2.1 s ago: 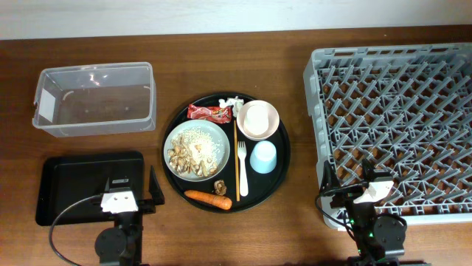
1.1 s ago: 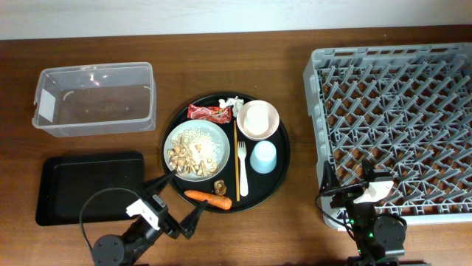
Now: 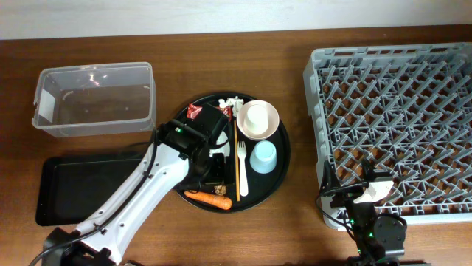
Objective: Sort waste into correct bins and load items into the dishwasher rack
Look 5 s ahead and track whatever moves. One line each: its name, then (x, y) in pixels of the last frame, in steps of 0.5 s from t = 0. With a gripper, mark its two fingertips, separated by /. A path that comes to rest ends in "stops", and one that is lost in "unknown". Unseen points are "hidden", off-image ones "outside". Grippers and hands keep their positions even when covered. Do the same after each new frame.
brown food scrap: (220, 187) (220, 187) hidden hidden hidden (102, 189) (97, 187) (97, 187) (97, 187) hidden hidden
orange carrot: (209, 199) (209, 199) (209, 199) (209, 199) (209, 199) (209, 199) (209, 199) (209, 197) (210, 196) (175, 186) (116, 198)
robot's left gripper: (192, 182)/(230, 181) (201, 192)/(231, 173) (214, 189)/(236, 186) (217, 190)/(228, 189) (203, 173)/(211, 171) (79, 191)/(100, 160) (196, 197)/(223, 171) (208, 205)/(224, 184) (211, 198)/(216, 192) (204, 194)/(208, 188) (96, 210)/(96, 177)

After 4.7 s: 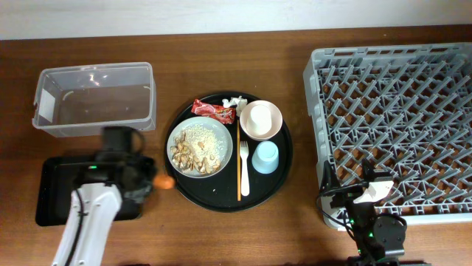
orange carrot: (151, 180) (92, 210) (92, 210) (91, 211) (91, 211) (91, 211) (91, 211) (91, 211) (91, 211) (91, 211) hidden
grey plate: (200, 147) (200, 147) (200, 147) (200, 147) (200, 147) (200, 146) (200, 146) (201, 145) (198, 146) (173, 155) (127, 167)
rice and peanut shells: (195, 150) (195, 150) (195, 150) (195, 150) (195, 150) (195, 149) (196, 149) (196, 148) (193, 149) (168, 159) (126, 174)
robot's left gripper: (153, 182)/(155, 175) (100, 205)/(106, 168) (203, 146)/(239, 153) (213, 137)/(231, 143) (221, 148)/(235, 153) (226, 151)/(236, 155) (230, 151)/(230, 151) (229, 153)/(229, 153) (230, 152)/(230, 152) (211, 158)/(211, 158) (153, 147)/(153, 147)

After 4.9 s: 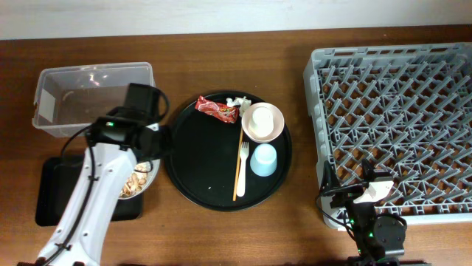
grey plate: (128, 167) (120, 165) (111, 162) (103, 162) (98, 169) (91, 179) (158, 120) (200, 151) (204, 154) stops
rice and peanut shells: (128, 174) (119, 177) (111, 181) (104, 184) stops
robot's left gripper: (159, 148)/(159, 148) (139, 148)/(139, 148) (122, 142)/(122, 142) (104, 142)/(104, 142) (90, 150)/(90, 150) (87, 159)/(87, 159) (169, 135)/(169, 135) (235, 150)/(235, 150) (229, 150)/(236, 152) (215, 78)/(242, 84) (234, 98)/(252, 105)

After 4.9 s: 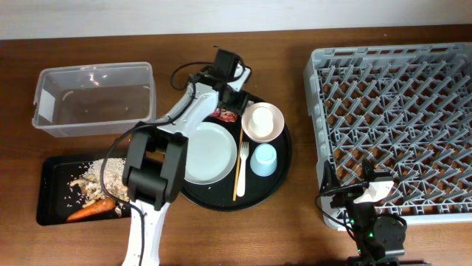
crumpled white tissue: hidden hidden (211, 73) (168, 82) (125, 91) (99, 97) stops
red wrapper: (217, 109) (217, 109) (229, 112) (229, 112) (229, 112) (229, 112) (217, 111) (155, 106) (120, 109) (125, 117) (125, 117)
robot's left gripper: (228, 95)/(246, 102) (240, 98)/(240, 98) (206, 72)/(206, 72) (85, 86)/(115, 65) (183, 76)/(213, 75) (220, 107)/(246, 101) (220, 105)/(232, 102) (199, 75)/(199, 75) (71, 106)/(94, 78) (94, 127)/(129, 101) (114, 205)/(145, 177)

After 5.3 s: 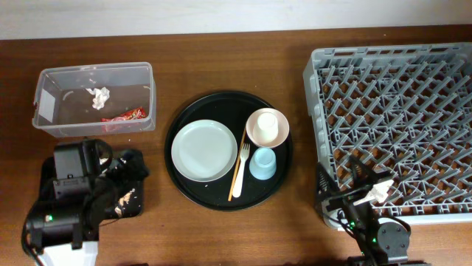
light blue cup: (263, 163) (263, 163) (263, 163) (263, 163) (263, 163) (314, 132) (376, 102) (379, 109) stops
white cup: (266, 127) (266, 127) hidden hidden (266, 127) (266, 127) (266, 127) (266, 127) (266, 127) (375, 96) (442, 94)
robot's left gripper: (110, 190)/(141, 162) (73, 224)/(87, 184) stops
robot's right gripper: (321, 162)/(352, 156) (305, 167)/(335, 157) (241, 155)/(276, 144) (252, 158)/(287, 153) (252, 160)/(282, 158) (273, 141)/(293, 141) (383, 85)/(416, 97) (252, 113)/(286, 106) (253, 127)/(284, 122) (322, 64)/(346, 67) (436, 79)/(469, 103)

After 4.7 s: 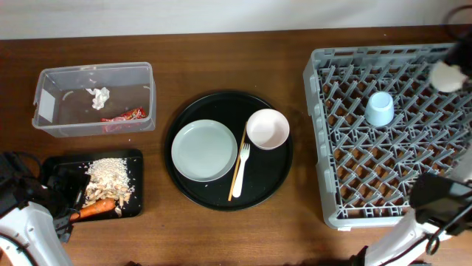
white cup: (448, 76) (438, 107) (434, 119) (434, 119) hidden hidden hidden (434, 119) stops
pink bowl: (268, 129) (268, 129) (268, 129) (274, 130) (369, 125) (414, 117) (406, 118) (408, 126) (409, 137) stops
robot's right gripper: (449, 59)/outside (387, 70)/(423, 89) (241, 143)/(261, 136) (254, 144)/(258, 143) (365, 110)/(365, 110) (414, 96)/(414, 96) (398, 109)/(398, 109) (416, 118)/(423, 137) (316, 121)/(348, 126) (237, 161)/(254, 163) (239, 172)/(255, 174)

